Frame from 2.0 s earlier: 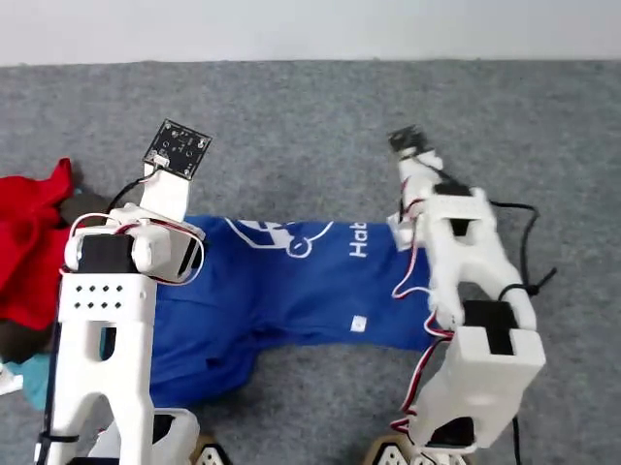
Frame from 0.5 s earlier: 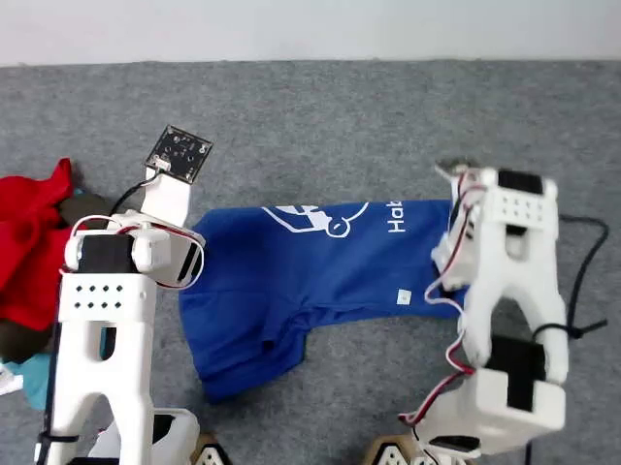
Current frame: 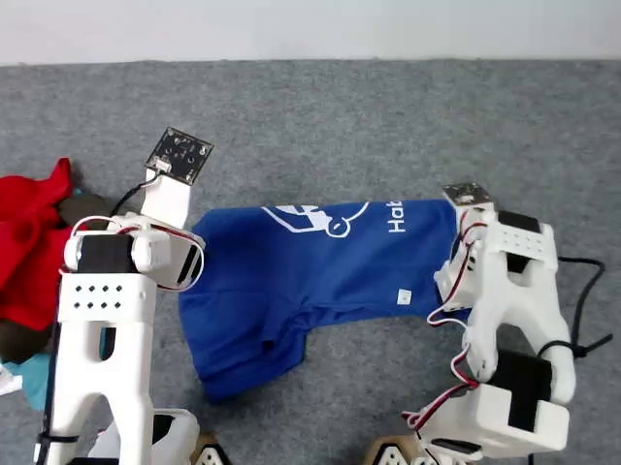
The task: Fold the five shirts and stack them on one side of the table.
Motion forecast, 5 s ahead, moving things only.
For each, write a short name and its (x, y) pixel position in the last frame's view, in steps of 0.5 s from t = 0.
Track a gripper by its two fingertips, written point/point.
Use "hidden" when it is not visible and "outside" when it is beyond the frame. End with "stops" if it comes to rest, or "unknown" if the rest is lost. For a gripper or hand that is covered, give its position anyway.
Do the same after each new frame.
left gripper: (198, 273)/(186, 269) (198, 273)/(186, 269) (198, 273)/(186, 269) (200, 274)/(188, 270) (202, 258)/(176, 254) (175, 249)/(149, 248) (180, 232)/(151, 232) (208, 227)/(185, 226) (201, 219)/(180, 218) (157, 209)/(131, 210) (107, 223)/(85, 228)
right gripper: (451, 306)/(473, 307) (459, 310)/(468, 309) (469, 310)/(477, 309) (473, 307)/(481, 306) (480, 305)/(503, 303) (469, 309)/(492, 307) (462, 314)/(485, 311) (462, 314)/(485, 311) (441, 317)/(463, 312) (346, 337)/(361, 323) (281, 364)/(288, 344)

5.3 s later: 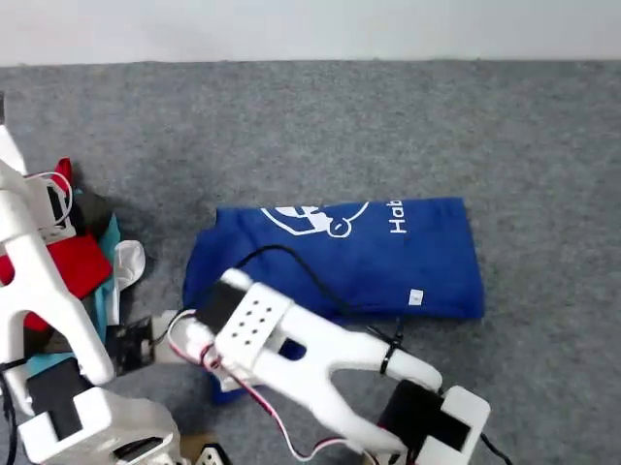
left gripper: (78, 232)/(57, 239) outside outside outside outside outside (9, 246)/(0, 262) (9, 247)/(0, 262) (12, 249)/(0, 264) outside outside
right gripper: (243, 380)/(244, 357) (238, 385)/(239, 358) (236, 386)/(235, 361) (235, 382)/(234, 361) (238, 368)/(236, 351) (240, 320)/(240, 305) (239, 292)/(239, 277) (240, 281)/(242, 265) (240, 311)/(242, 294) (226, 372)/(228, 351) (217, 402)/(219, 381)

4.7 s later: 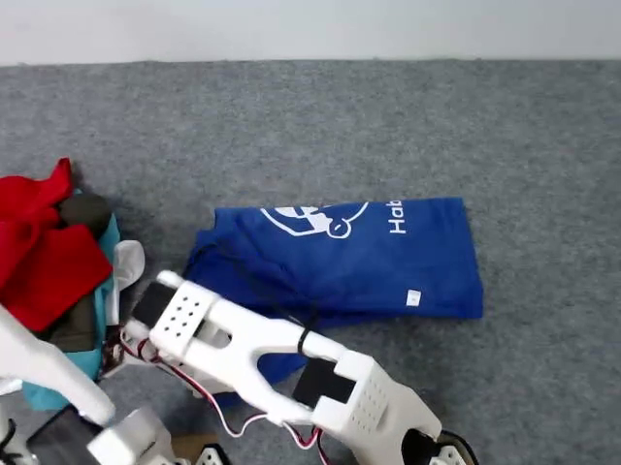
blue printed T-shirt: (321, 282) (321, 281) (323, 276) (328, 268) (332, 262) stops
left gripper: outside outside outside outside (13, 256)/(2, 267) (29, 250)/(14, 262) (45, 245)/(26, 257) (188, 242)/(163, 242) (266, 263)/(249, 259) (297, 247)/(279, 240) (273, 215)/(251, 209)
right gripper: (220, 394)/(223, 370) (217, 401)/(219, 384) (223, 377)/(224, 370) (227, 326)/(227, 319) (235, 280)/(236, 272) (262, 254)/(268, 243) (288, 227)/(300, 213) (406, 207)/(426, 199) (437, 227)/(459, 223) (445, 253)/(469, 251) (442, 265)/(458, 264)

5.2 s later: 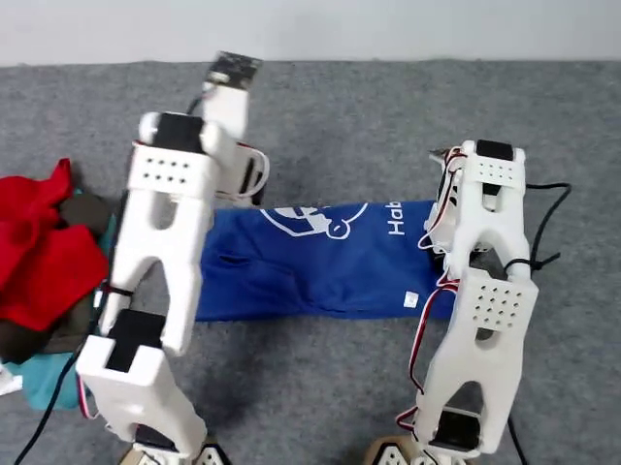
blue printed T-shirt: (331, 263) (321, 261) (290, 261) (267, 261) (258, 261) stops
left gripper: (258, 204)/(234, 200) (184, 178)/(160, 180) (135, 180)/(111, 185) (123, 184)/(99, 189) (124, 188)/(101, 193) (118, 189)/(96, 195) (104, 193)/(82, 201) stops
right gripper: (442, 265)/(452, 264) (416, 247)/(424, 245) (318, 240)/(326, 236) (253, 250)/(259, 244) (225, 250)/(234, 240) (227, 248)/(242, 234) (265, 213)/(282, 201) (266, 221)/(281, 209) (263, 230)/(273, 221) (253, 241)/(261, 233) (241, 252)/(249, 245)

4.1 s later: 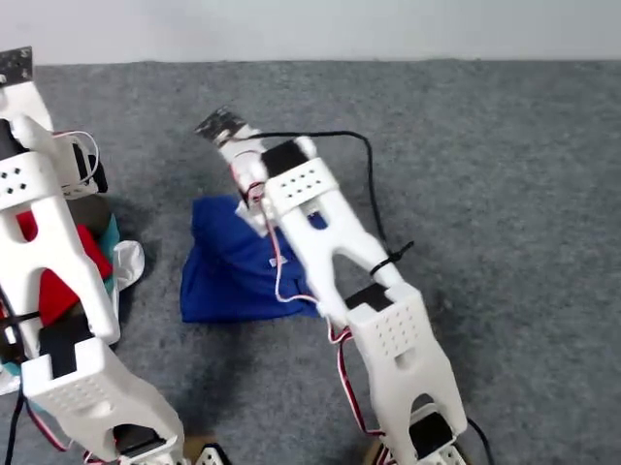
right gripper: (262, 232)/(271, 224) (251, 243)/(259, 236) (239, 254)/(246, 247) (228, 263)/(235, 255) (217, 263)/(228, 249) (209, 282)/(219, 268) (199, 286)/(208, 272) (220, 256)/(230, 243) (236, 238)/(247, 226) (234, 238)/(243, 228) (232, 237)/(242, 227)

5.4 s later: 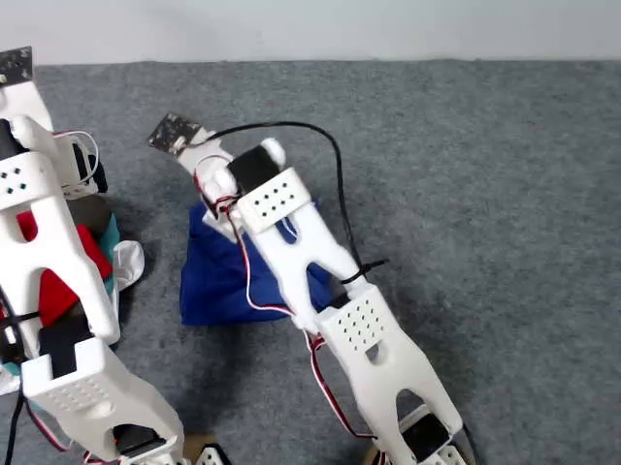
blue printed T-shirt: (256, 262) (256, 262) (256, 262) (256, 262) (254, 266) (251, 273) stops
left gripper: (104, 193)/(82, 201) (104, 193)/(82, 201) (104, 193)/(82, 201) (97, 184)/(76, 193) (71, 173)/(51, 183) stops
right gripper: (226, 233)/(238, 221) (216, 243)/(228, 229) (205, 252)/(218, 236) (198, 267)/(210, 251) (198, 282)/(205, 272) (192, 300)/(199, 287) (214, 293)/(223, 278) (214, 331)/(222, 316) (208, 321)/(217, 307) (206, 342)/(214, 329) (231, 290)/(241, 276)

